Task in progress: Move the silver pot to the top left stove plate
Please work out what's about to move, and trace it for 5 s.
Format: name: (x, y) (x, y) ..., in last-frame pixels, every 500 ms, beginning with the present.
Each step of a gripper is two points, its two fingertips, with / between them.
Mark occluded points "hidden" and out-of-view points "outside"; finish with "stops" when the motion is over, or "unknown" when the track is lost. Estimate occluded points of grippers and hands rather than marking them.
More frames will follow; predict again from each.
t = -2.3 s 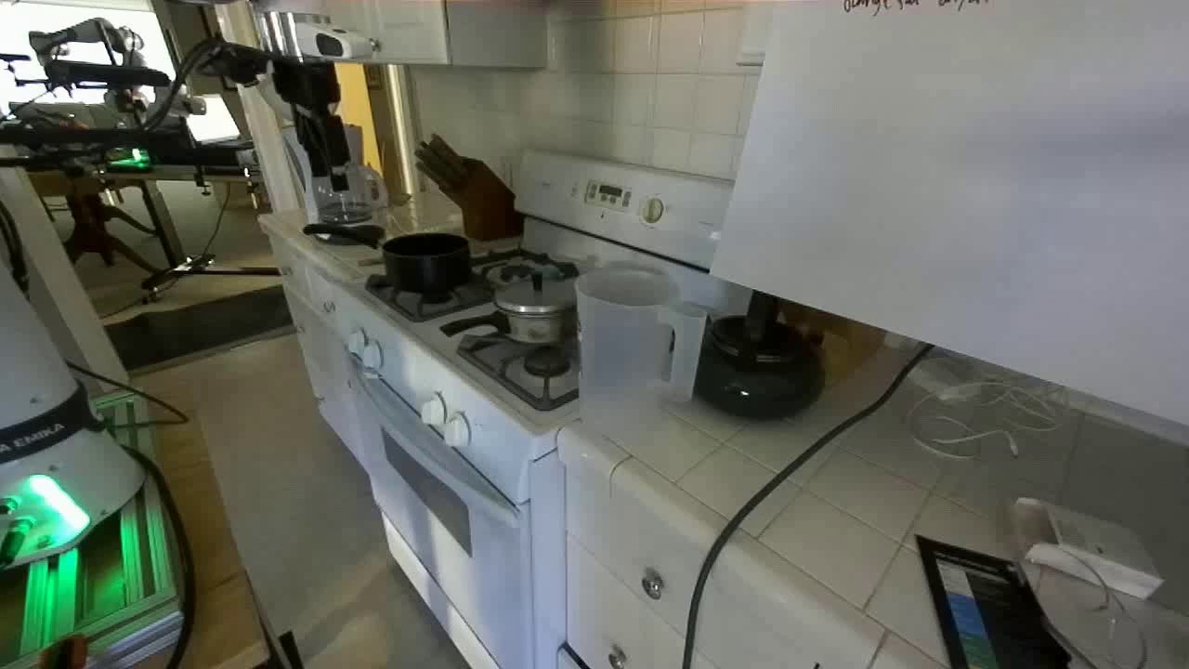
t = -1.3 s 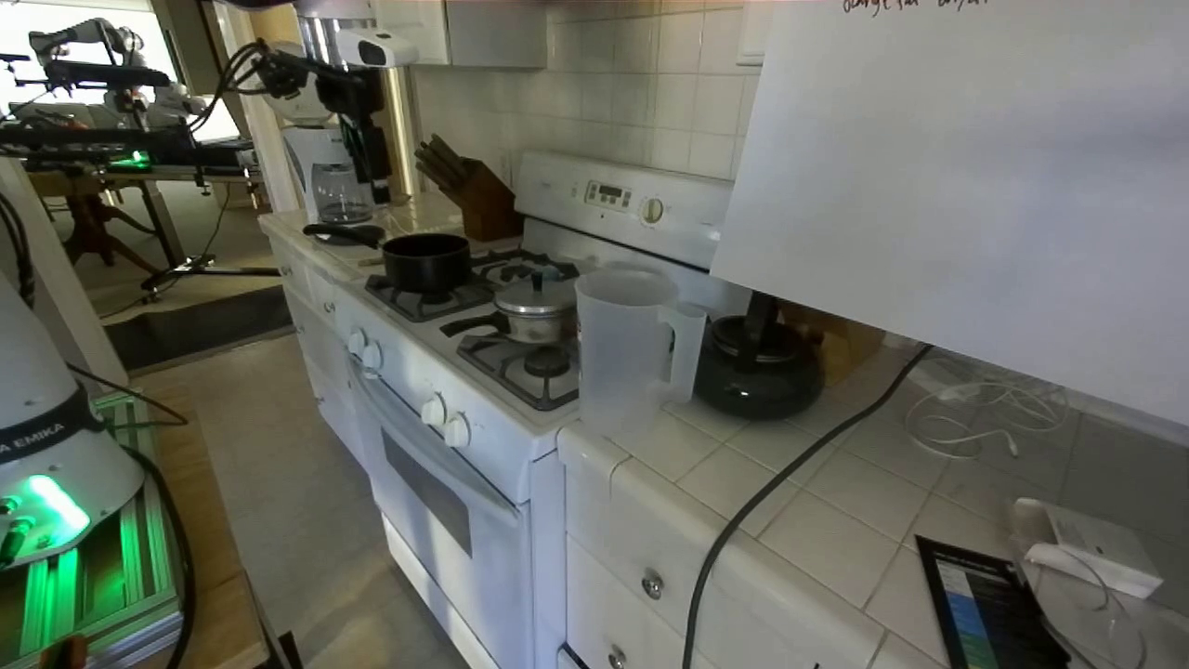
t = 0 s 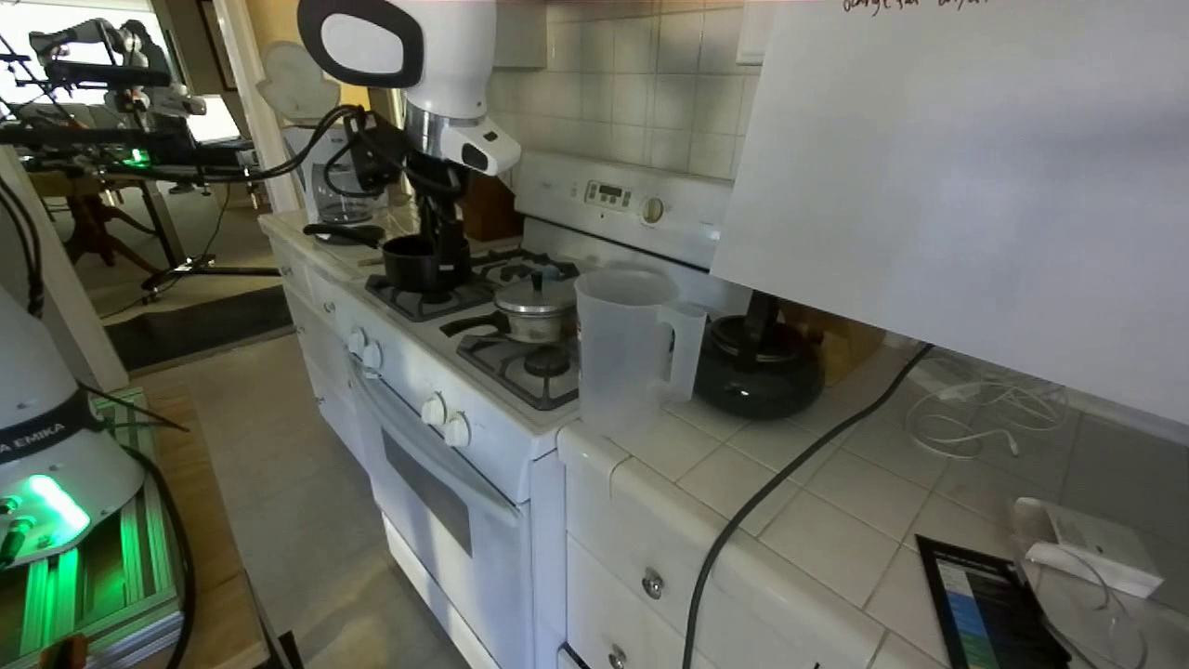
silver pot with lid: (533, 310) (533, 310) (533, 310) (533, 310) (533, 310) (533, 310) (535, 310) (541, 307) (555, 302) (568, 297) (564, 298)
gripper: (443, 280)/(429, 244) (477, 318)/(466, 279) (479, 345)/(466, 309) (502, 343)/(485, 311) (496, 346)/(477, 315) (494, 337)/(474, 313) (505, 332)/(486, 314) (502, 329)/(493, 320) (510, 325)/(501, 317) (535, 294)/(525, 287) (536, 294)/(527, 287)

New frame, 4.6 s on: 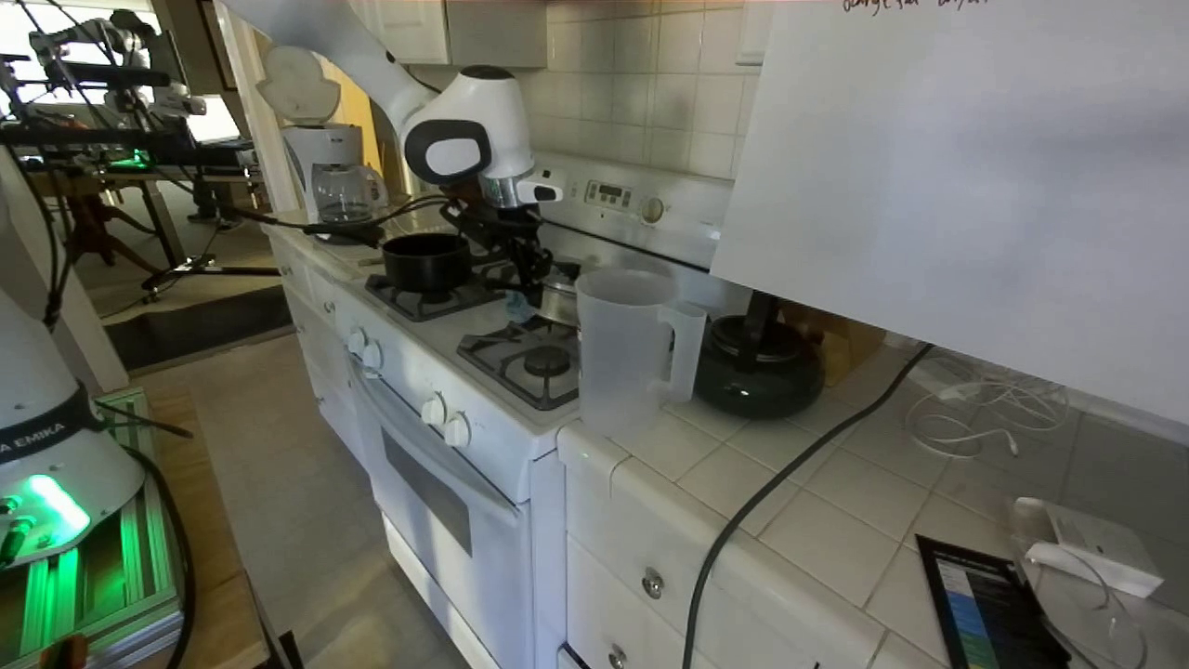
gripper: (537, 291)/(527, 284) (535, 299)/(526, 291) (530, 338)/(522, 329) (518, 320)/(503, 295) (493, 289)/(485, 249) (489, 316)/(489, 271) (503, 329)/(504, 285) (506, 365)/(497, 329) (498, 362)/(487, 330) (500, 353)/(491, 317) (498, 349)/(489, 310)

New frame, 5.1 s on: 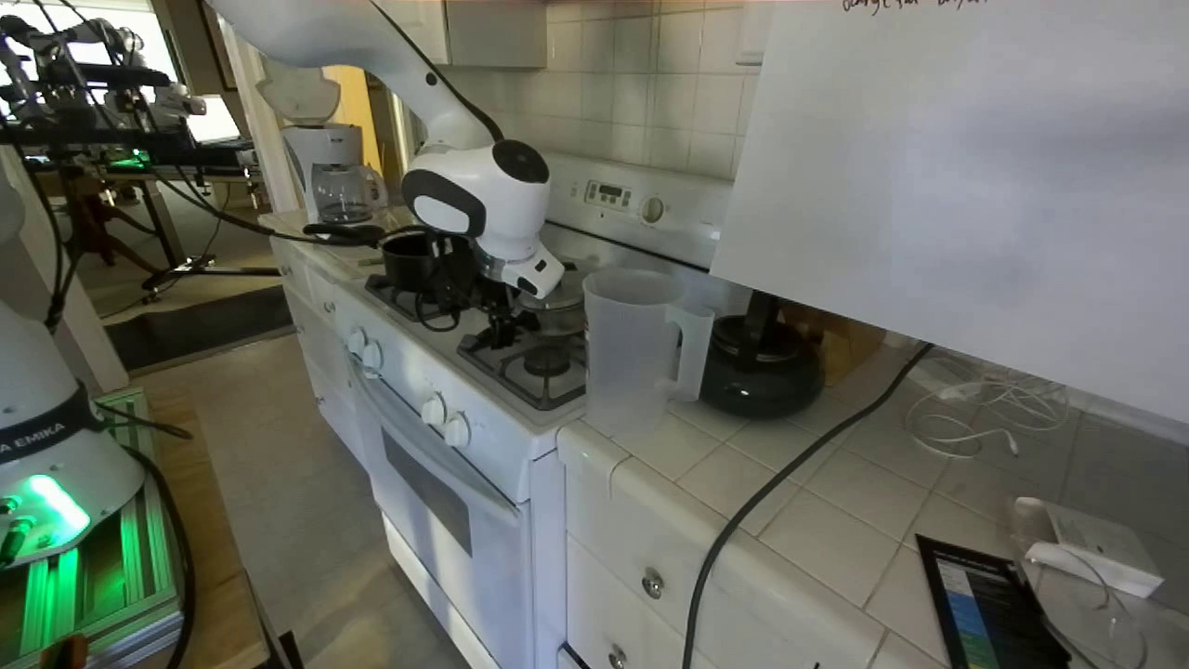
gripper: (496, 348)/(486, 309) (497, 352)/(487, 314) (501, 350)/(491, 316) (498, 346)/(493, 333) (498, 346)/(497, 345) (498, 347)/(498, 345) (494, 350)/(485, 338) (503, 346)/(484, 321) (504, 339)/(487, 319) (495, 340)/(489, 332) (498, 330)/(495, 328)

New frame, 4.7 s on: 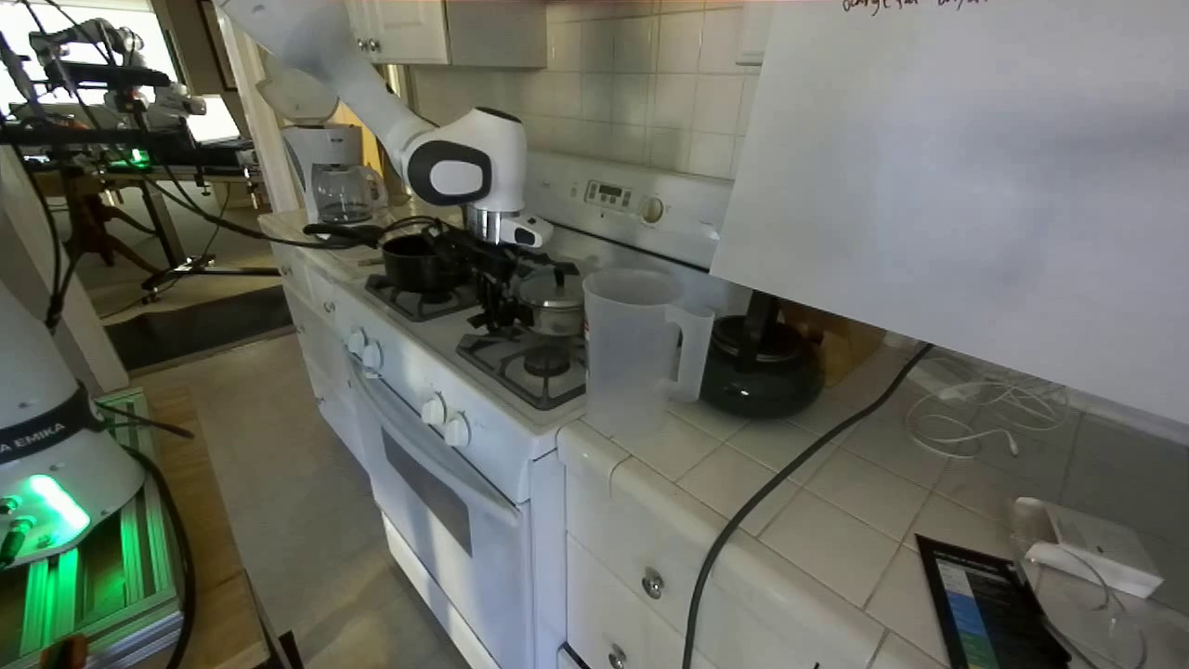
silver pot with lid: (556, 303) (557, 302) (557, 301) (554, 303) (555, 302) (556, 302) (561, 300) (575, 298) (589, 295) (607, 295) (620, 297)
gripper: (495, 335)/(492, 332) (501, 329)/(499, 327) (506, 330)/(503, 328) (512, 334)/(501, 322) (523, 327)/(504, 309) (526, 334)/(510, 318) (530, 327)/(522, 320) (535, 323)/(527, 316) (552, 310)/(544, 303) (565, 310)/(557, 302) (582, 315)/(575, 306)

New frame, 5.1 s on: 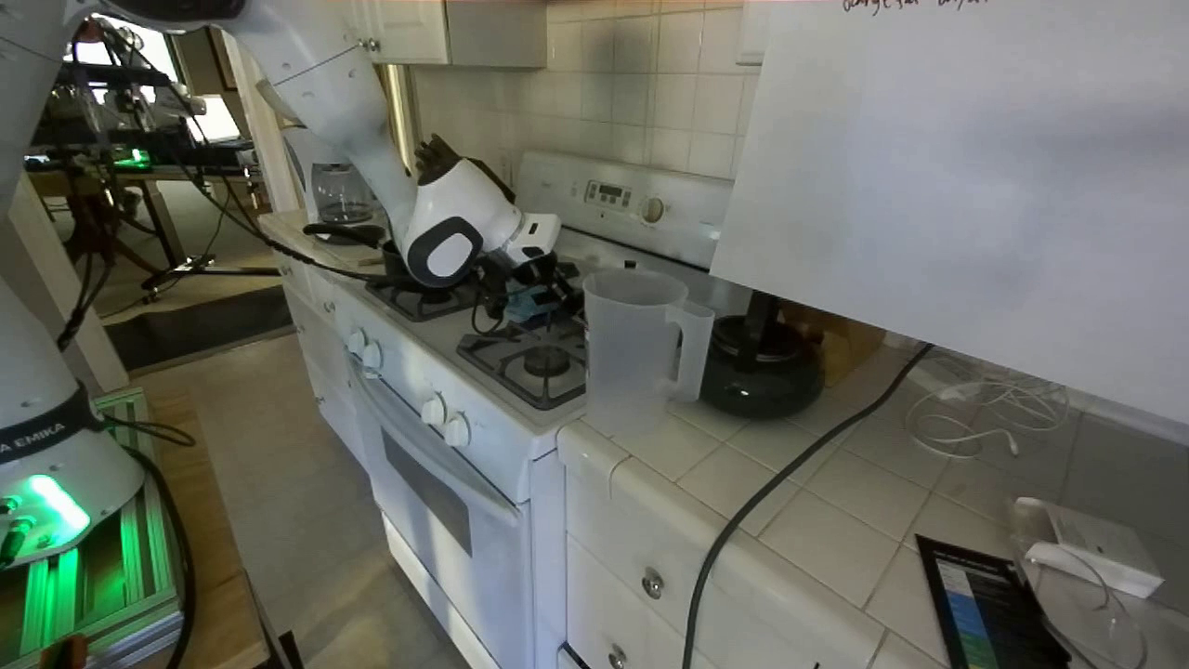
silver pot with lid: (622, 297) (615, 292) (590, 281) (557, 280) (544, 264) (532, 253) (531, 236) (526, 230) (519, 225) (513, 222) (513, 233)
gripper: (585, 314)/(579, 306) (583, 309)/(576, 300) (560, 294)/(552, 286) (526, 296)/(518, 289) (521, 285)/(512, 279) (510, 274)/(501, 269) (510, 255)/(501, 250) (509, 264)/(499, 259) (502, 270)/(492, 267) (502, 242)/(490, 241) (505, 246)/(493, 243)

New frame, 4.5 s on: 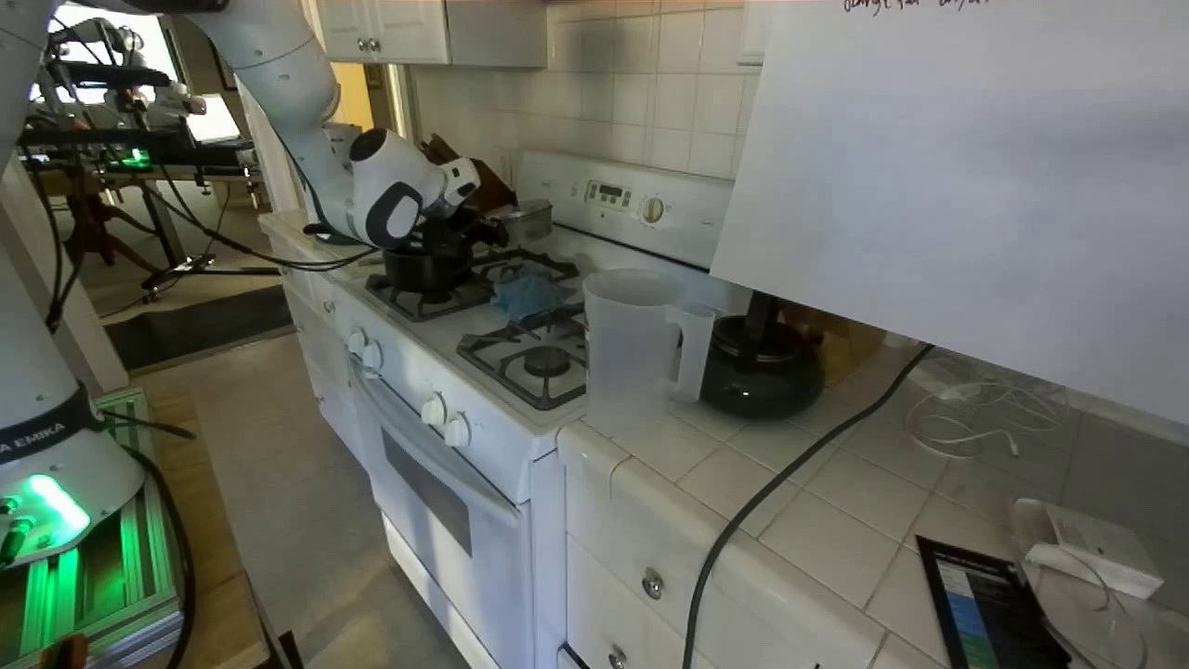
silver pot with lid: (513, 221) (513, 233) (513, 244) stops
gripper: (502, 243)/(490, 242) (506, 245)/(493, 242) (499, 266)/(486, 262) (508, 272)/(495, 270) (509, 263)/(496, 262) (513, 267)/(501, 266) (514, 269)/(501, 266) (521, 269)/(493, 261) (512, 268)/(484, 257) (515, 237)/(492, 227) (467, 284)/(448, 271)

